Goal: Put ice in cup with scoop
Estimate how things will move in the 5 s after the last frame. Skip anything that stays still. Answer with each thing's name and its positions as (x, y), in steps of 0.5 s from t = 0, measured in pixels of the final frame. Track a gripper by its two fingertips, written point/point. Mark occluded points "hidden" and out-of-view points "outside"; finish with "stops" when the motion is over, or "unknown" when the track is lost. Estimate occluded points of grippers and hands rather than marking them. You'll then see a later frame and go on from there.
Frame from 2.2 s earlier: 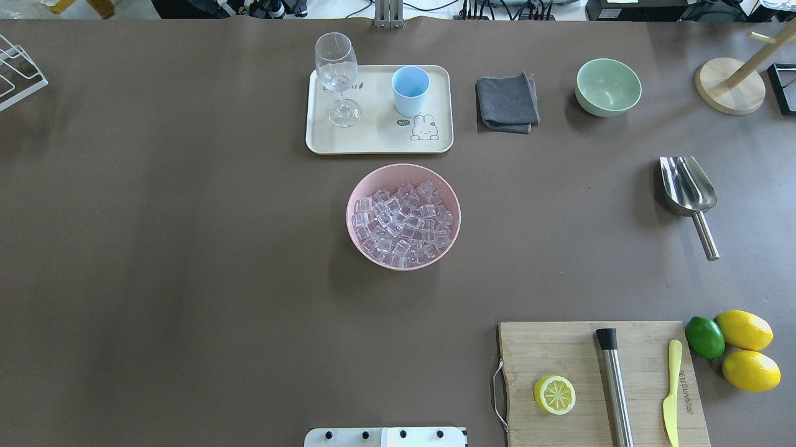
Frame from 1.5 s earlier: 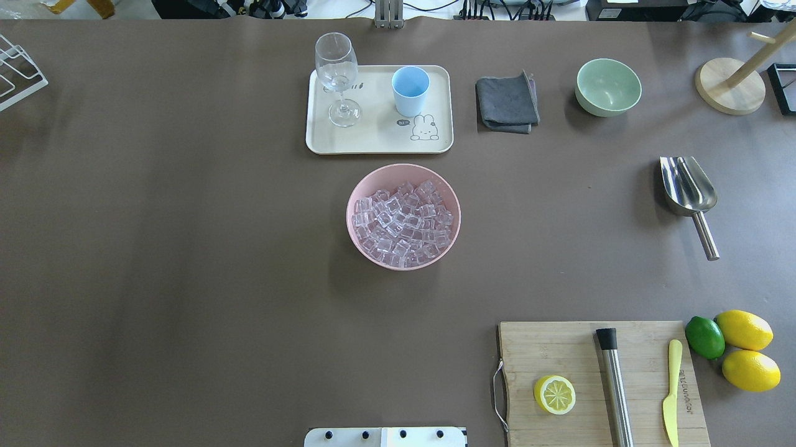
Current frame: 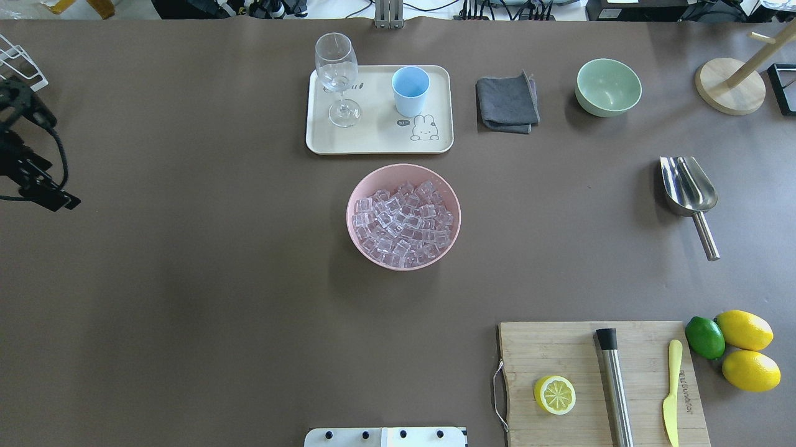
metal scoop: (692, 199) (692, 199) (692, 199) (692, 199) (692, 199) (692, 199) (692, 199) (692, 199) (691, 198) (687, 195) (673, 188)
left gripper: (78, 202)/(55, 129) (163, 226)/(153, 163) (227, 258)/(225, 204) (254, 260)/(250, 207) (281, 261)/(274, 211) (308, 262)/(301, 212) (333, 263)/(328, 213) (339, 256)/(332, 208) (343, 248)/(334, 202) (339, 241)/(330, 195) (341, 240)/(331, 193)
right gripper: outside outside (759, 164)/(795, 164) (740, 188)/(782, 189) (720, 213)/(770, 214) (707, 226)/(755, 226) (695, 237)/(740, 237) (697, 244)/(727, 243) (698, 250)/(717, 248) (700, 249)/(716, 245) (697, 245)/(712, 239)

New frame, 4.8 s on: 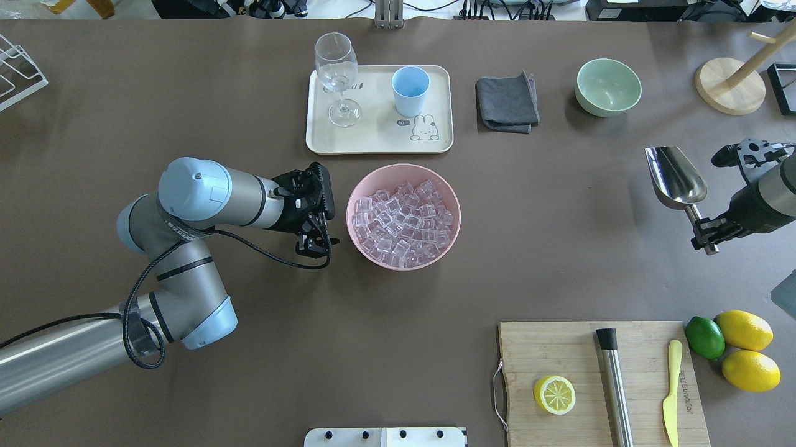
metal scoop: (682, 190) (664, 185) (645, 168) (626, 150) (583, 144) (540, 166) (517, 185) (506, 192) (494, 198) (482, 204) (464, 206)
right gripper: (696, 246)/(713, 242) (698, 244)/(712, 236) (698, 212)/(708, 202) (699, 177)/(704, 165) (665, 158)/(667, 146) (617, 171)/(617, 159) (587, 186)/(585, 175) (567, 191)/(566, 180) (551, 194)/(549, 182) (534, 196)/(533, 185) (517, 200)/(515, 188)

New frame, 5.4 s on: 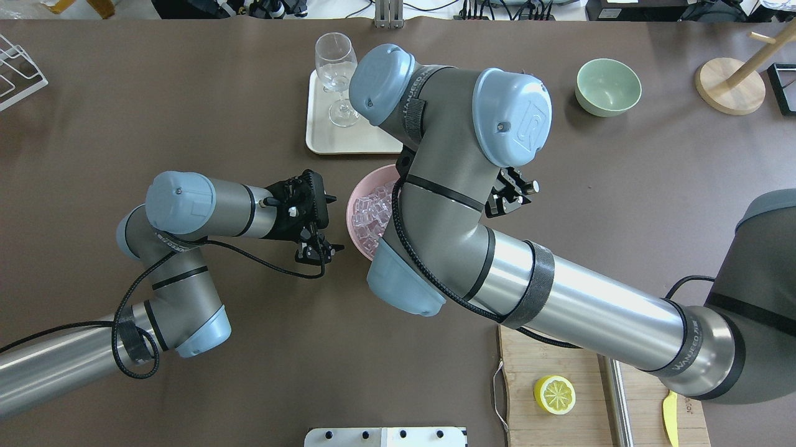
metal scoop: (448, 209) (442, 209) (436, 209) (436, 212) (436, 216) (431, 222) (428, 231) (427, 233) (439, 212) (458, 185) (501, 133)
small clump of clear ice cubes: hidden hidden (391, 221) (393, 220) (393, 222) (388, 229) (387, 238) (388, 241) (400, 216) (421, 182) (464, 119)
right gripper: (502, 202)/(500, 191) (498, 202)/(495, 191) (493, 202)/(491, 191) (491, 206)/(488, 195) (491, 209)/(488, 198) (492, 217)/(490, 206) (495, 227)/(493, 216) (495, 231)/(493, 220) (511, 215)/(510, 204) (527, 198)/(528, 187) (551, 165)/(557, 155)

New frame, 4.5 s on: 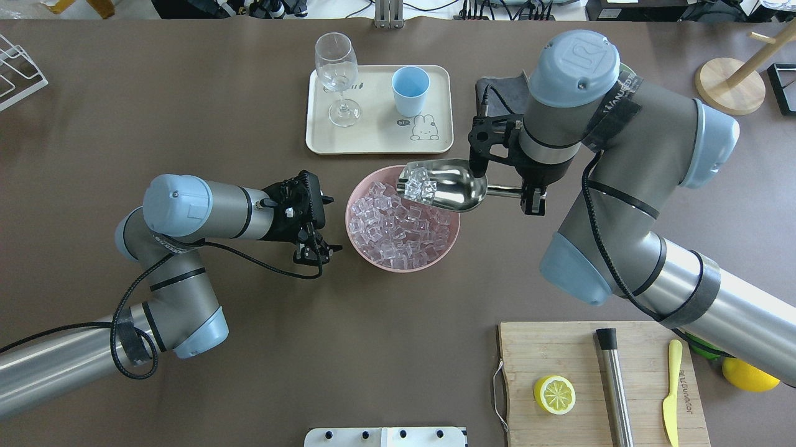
metal scoop: (456, 186) (501, 134) (510, 96) (499, 65) (485, 56) (477, 58) hidden hidden hidden hidden hidden
small clump of clear ice cubes: (419, 184) (463, 121) (480, 81) (472, 53) (457, 47) (449, 51) hidden hidden hidden hidden hidden
left gripper: (341, 248)/(333, 200) (341, 248)/(333, 199) (342, 244)/(332, 195) (328, 240)/(317, 190) (278, 211)/(262, 160) (207, 180)/(182, 126) (121, 171)/(95, 114) (28, 175)/(6, 118) outside outside outside
right gripper: (526, 199)/(527, 187) (551, 166)/(557, 156) (550, 129)/(557, 120) (535, 97)/(542, 88) (522, 83)/(530, 74) (516, 78)/(523, 69) (511, 77)/(517, 67) (506, 76)/(512, 66) (499, 68)/(503, 58) (493, 61)/(495, 51) (491, 58)/(493, 49)

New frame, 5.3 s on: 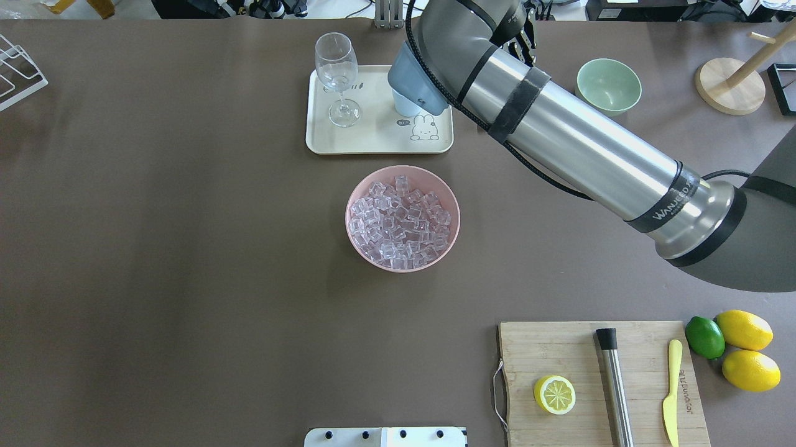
metal scoop: hidden (537, 87) (663, 101) (723, 137) (712, 161) (694, 180) (689, 188) (685, 194) (681, 198) stops
right gripper: (490, 57)/(493, 47) (579, 110)/(585, 100) (696, 138)/(706, 129) (736, 192)/(750, 187) (714, 218)/(730, 217) (701, 235)/(717, 232) (699, 241)/(715, 238) (692, 242)/(717, 239) (681, 238)/(725, 235) (706, 208)/(759, 208) outside

